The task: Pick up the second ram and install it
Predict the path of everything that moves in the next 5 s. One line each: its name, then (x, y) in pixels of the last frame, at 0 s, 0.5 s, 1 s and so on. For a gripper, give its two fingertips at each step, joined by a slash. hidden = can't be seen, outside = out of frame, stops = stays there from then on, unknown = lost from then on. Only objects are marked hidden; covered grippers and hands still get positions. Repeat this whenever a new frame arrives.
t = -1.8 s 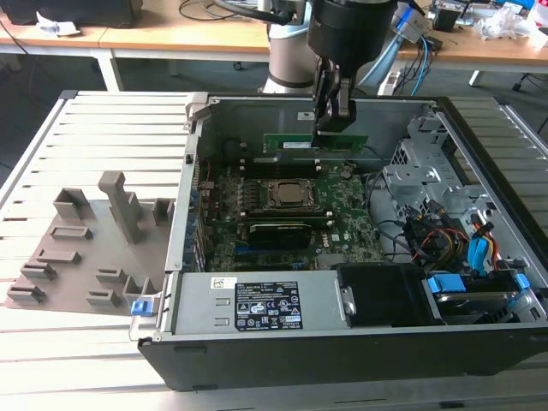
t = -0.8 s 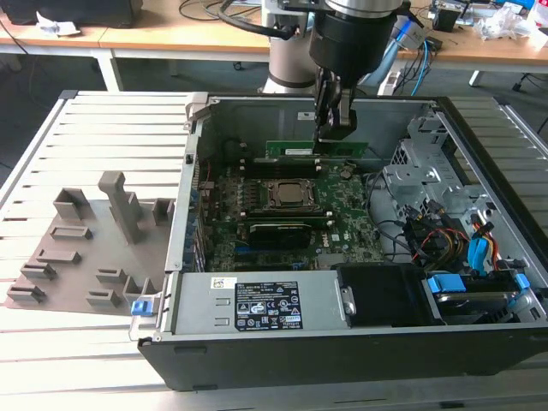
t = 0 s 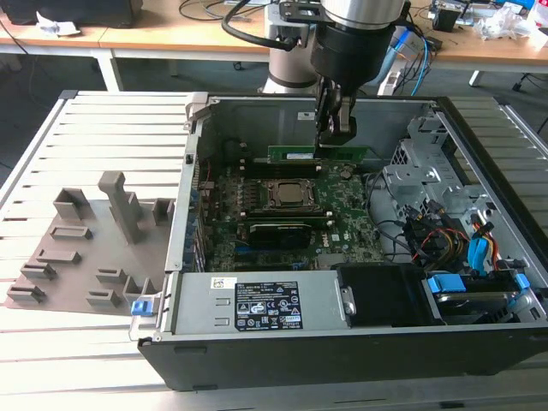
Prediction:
green RAM stick: (318, 155) (317, 156) (317, 157) (316, 157) (315, 158) (315, 160) (314, 162) (313, 164) (312, 167) (311, 169) (308, 170)
black robot gripper: (322, 154)/(321, 150) (322, 155)/(321, 151) (321, 156)/(320, 151) (321, 156)/(320, 152) (320, 157)/(320, 153) (320, 159)/(319, 155) (319, 161)/(318, 157) (318, 164)/(317, 159) (317, 166)/(316, 162) (315, 168)/(314, 164) (312, 169)/(311, 165)

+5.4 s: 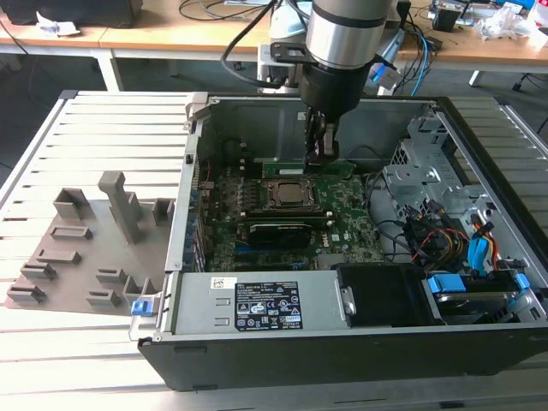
green RAM stick: (307, 171) (307, 173) (306, 173) (305, 172) (305, 173) (304, 175) (303, 178) (301, 181) (300, 185) stops
black robot gripper: (311, 170)/(310, 166) (310, 173)/(309, 168) (309, 173)/(308, 169) (308, 171)/(307, 167) (307, 172)/(307, 168) (307, 175)/(307, 170) (306, 178)/(305, 173) (305, 181)/(304, 177) (303, 184)/(302, 179) (302, 186)/(302, 182) (302, 188)/(301, 184)

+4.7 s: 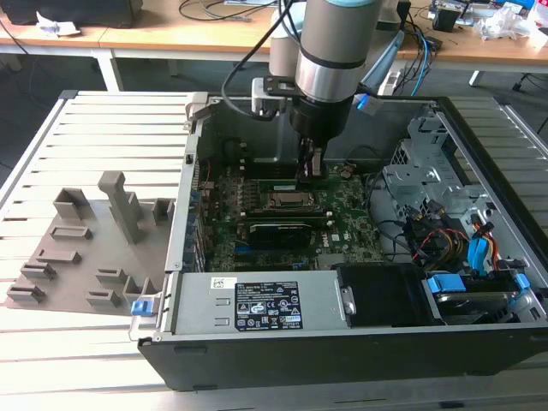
green RAM stick: (299, 187) (298, 189) (296, 192) (294, 196) (291, 200) (290, 205) (289, 208) stops
black robot gripper: (302, 187)/(301, 182) (301, 189)/(300, 185) (300, 191)/(299, 187) (297, 196)/(296, 191) (294, 200)/(293, 196) (293, 204)/(292, 200) (292, 208)/(291, 203) stops

